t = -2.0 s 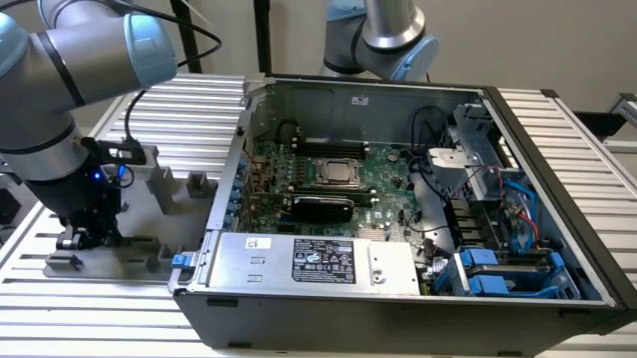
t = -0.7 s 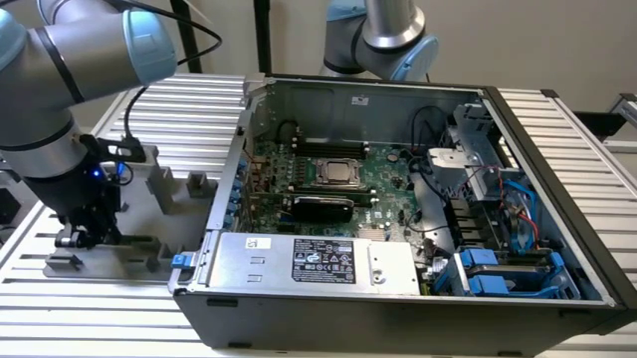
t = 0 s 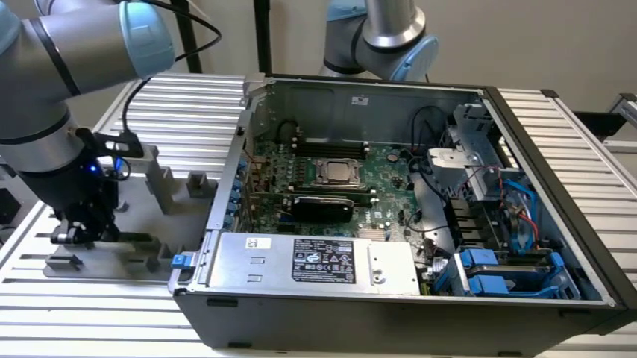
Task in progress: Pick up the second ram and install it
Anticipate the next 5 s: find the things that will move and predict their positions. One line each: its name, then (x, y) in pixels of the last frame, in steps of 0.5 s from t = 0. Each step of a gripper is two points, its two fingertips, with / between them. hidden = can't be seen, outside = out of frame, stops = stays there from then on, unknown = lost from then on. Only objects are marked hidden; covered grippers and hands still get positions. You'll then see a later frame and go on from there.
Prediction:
green RAM stick: (102, 237) (96, 230) (88, 221) (80, 211) (86, 200) (93, 189) (100, 178) (107, 167) (120, 158) (136, 151) (153, 145)
gripper: (108, 239)/(108, 239) (104, 233)/(104, 233) (98, 223)/(98, 223) (92, 213)/(92, 213) (87, 202)/(87, 202) (91, 191)/(91, 191) (101, 179)/(101, 179) (113, 167)/(113, 167) (126, 153)/(126, 153) (142, 144)/(142, 144) (161, 141)/(161, 141)

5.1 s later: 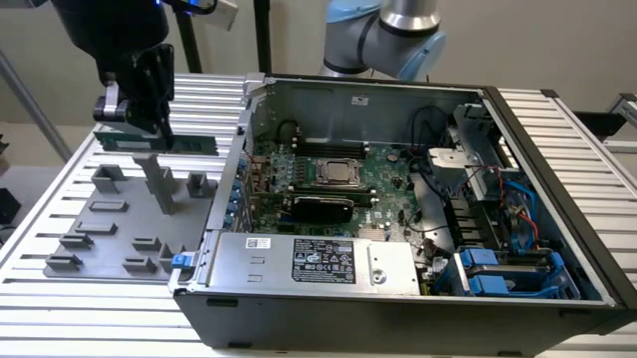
green RAM stick: (156, 143) (177, 143) (197, 142) (217, 142) (238, 141) (258, 139) (278, 138) (294, 135) (305, 132) (314, 130) (320, 129)
gripper: (166, 141)/(166, 141) (186, 141)/(186, 141) (206, 141)/(206, 141) (226, 141)/(226, 141) (246, 141)/(246, 141) (266, 140)/(266, 140) (285, 138)/(285, 138) (302, 135)/(302, 135) (312, 133)/(312, 133) (319, 130)/(319, 130) (326, 128)/(326, 128)

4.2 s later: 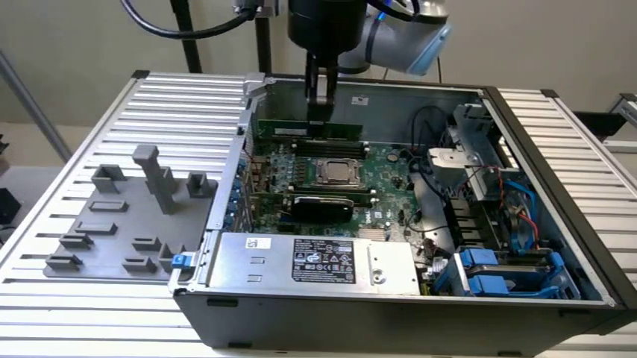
green RAM stick: (310, 130) (316, 130) (323, 129) (330, 129) (335, 131) (340, 134) (341, 136) (341, 136) (341, 136) (341, 139) (340, 144)
gripper: (315, 131)/(315, 131) (322, 129)/(322, 129) (328, 128)/(328, 128) (334, 129)/(334, 129) (339, 134)/(339, 134) (345, 138)/(345, 138) (345, 140)/(345, 140) (345, 140)/(345, 140) (345, 140)/(345, 140) (344, 142)/(344, 142) (342, 147)/(342, 147)

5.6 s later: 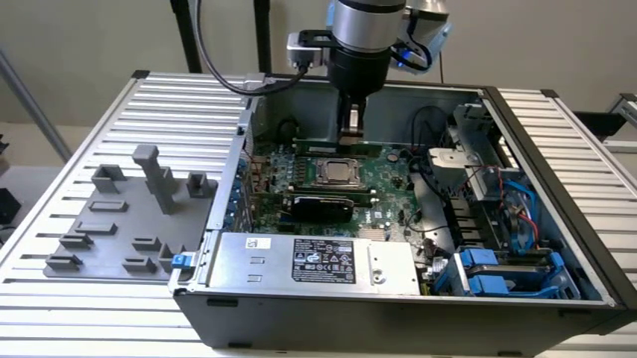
green RAM stick: (338, 149) (337, 153) (337, 157) (336, 161) (335, 166) (335, 169) (334, 173) (334, 177) (333, 181) stops
gripper: (341, 152)/(341, 152) (341, 157)/(341, 157) (340, 161)/(340, 161) (339, 165)/(339, 165) (339, 169)/(339, 169) (338, 174)/(338, 174) (338, 178)/(338, 178) (337, 182)/(337, 182) stops

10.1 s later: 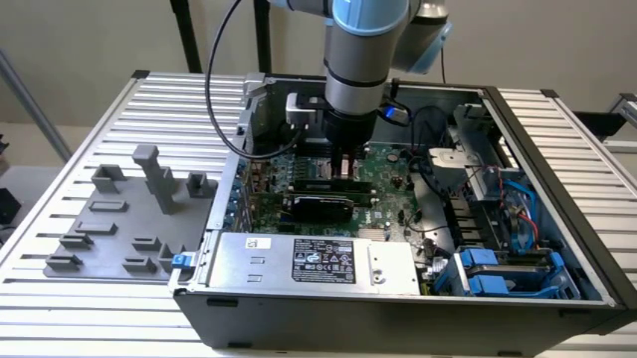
gripper: (335, 191)/(335, 191) (335, 191)/(335, 191) (335, 191)/(335, 191) (335, 192)/(335, 192) (335, 170)/(336, 206) (336, 167)/(337, 203) (335, 177)/(336, 188) (335, 181)/(335, 181) stops

